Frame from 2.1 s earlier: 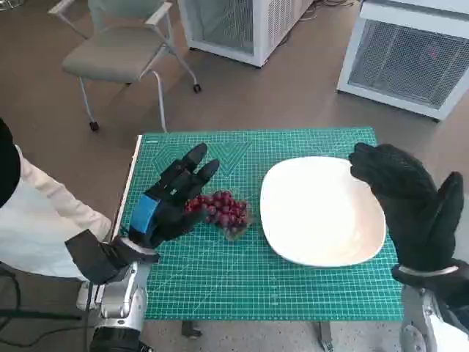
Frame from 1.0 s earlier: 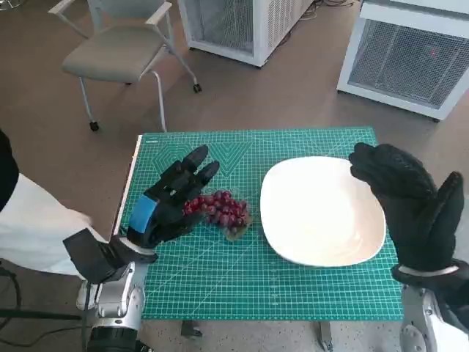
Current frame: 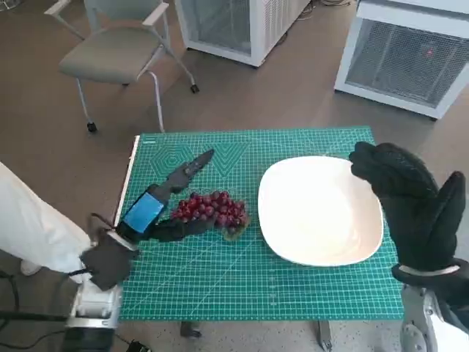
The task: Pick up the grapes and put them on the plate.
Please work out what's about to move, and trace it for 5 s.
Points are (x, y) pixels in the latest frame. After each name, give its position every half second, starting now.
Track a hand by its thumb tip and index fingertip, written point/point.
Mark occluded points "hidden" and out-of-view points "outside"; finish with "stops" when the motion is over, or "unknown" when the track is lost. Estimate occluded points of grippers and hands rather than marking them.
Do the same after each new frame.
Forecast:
bunch of red grapes: (215, 212) (215, 212) (215, 212) (215, 212) (215, 212) (215, 212) (215, 211) (214, 210) (214, 204) (215, 189) (216, 175)
left black-gloved robot hand: (213, 223)/(213, 150) (203, 241)/(221, 164) (213, 247)/(235, 176) (221, 238)/(245, 178) (224, 230)/(246, 181) (223, 225)/(242, 186) (221, 222)/(239, 192) (220, 220)/(238, 194) (221, 213)/(239, 190) (224, 202)/(244, 174) (226, 190)/(249, 159)

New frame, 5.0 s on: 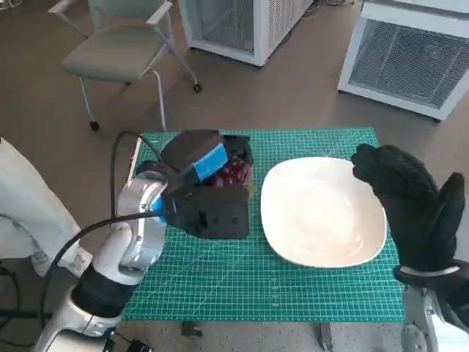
bunch of red grapes: (216, 175) (228, 178) (266, 176) (307, 178) (325, 187) (329, 200) (332, 213) (333, 218) stops
left black-gloved robot hand: (226, 190)/(249, 159) (236, 197)/(262, 161) (271, 195)/(301, 161) (310, 196)/(342, 162) (324, 197)/(360, 159) (324, 197)/(363, 154) (323, 198)/(365, 149) (300, 197)/(332, 146) (261, 197)/(277, 144) (223, 196)/(221, 143) (209, 202)/(211, 153)
right black-gloved robot hand: (457, 175)/(360, 147) (458, 174)/(361, 145) (463, 178)/(364, 148) (467, 191)/(370, 151) (468, 198)/(375, 152) (468, 199)/(376, 152) (468, 199)/(378, 152) (468, 198)/(378, 152) (468, 195)/(376, 152) (468, 192)/(374, 151) (468, 188)/(372, 152)

